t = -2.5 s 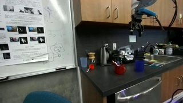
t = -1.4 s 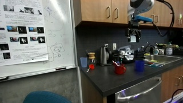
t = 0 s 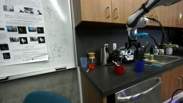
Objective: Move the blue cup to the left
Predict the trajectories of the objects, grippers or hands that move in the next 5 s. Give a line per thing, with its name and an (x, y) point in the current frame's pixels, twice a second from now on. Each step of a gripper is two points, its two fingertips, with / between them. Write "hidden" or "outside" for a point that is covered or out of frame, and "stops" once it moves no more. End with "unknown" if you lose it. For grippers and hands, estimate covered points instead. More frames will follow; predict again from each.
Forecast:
dark blue cup: (140, 66) (140, 66) (140, 66) (140, 66) (140, 66) (140, 66) (139, 62) (137, 57) (134, 53) (130, 49) (126, 49)
gripper: (137, 53)/(129, 53) (138, 56)/(130, 56) (139, 58)/(131, 59) (140, 61)/(133, 62) (139, 64)/(136, 64) (137, 63)/(137, 63) (136, 59)/(135, 59) (134, 55)/(134, 55) (131, 50)/(131, 50) (128, 47)/(128, 47) (126, 46)/(126, 46)

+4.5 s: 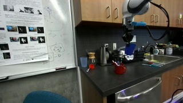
dark blue cup: (130, 49) (127, 49) (124, 50) (119, 54) (114, 59) (112, 60) (110, 62) (110, 62) (107, 64) (105, 67) (105, 69)
gripper: (128, 47)/(128, 47) (126, 46)/(126, 46) (124, 48)/(124, 48) (120, 53)/(120, 53) (114, 58)/(114, 58) (111, 60)/(111, 60) (111, 60)/(111, 60) (111, 60)/(111, 60) (108, 62)/(108, 62) (105, 65)/(105, 66) (105, 67)/(105, 67)

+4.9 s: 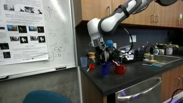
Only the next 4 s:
dark blue cup: (105, 68) (104, 70) (105, 72) stops
gripper: (105, 67)/(105, 67) (105, 69)/(104, 69) (105, 69)/(105, 70) (105, 68)/(104, 71) (104, 61)/(103, 66) (110, 55)/(107, 59) (120, 56)/(115, 60) (127, 56)/(121, 59) (128, 56)/(122, 59)

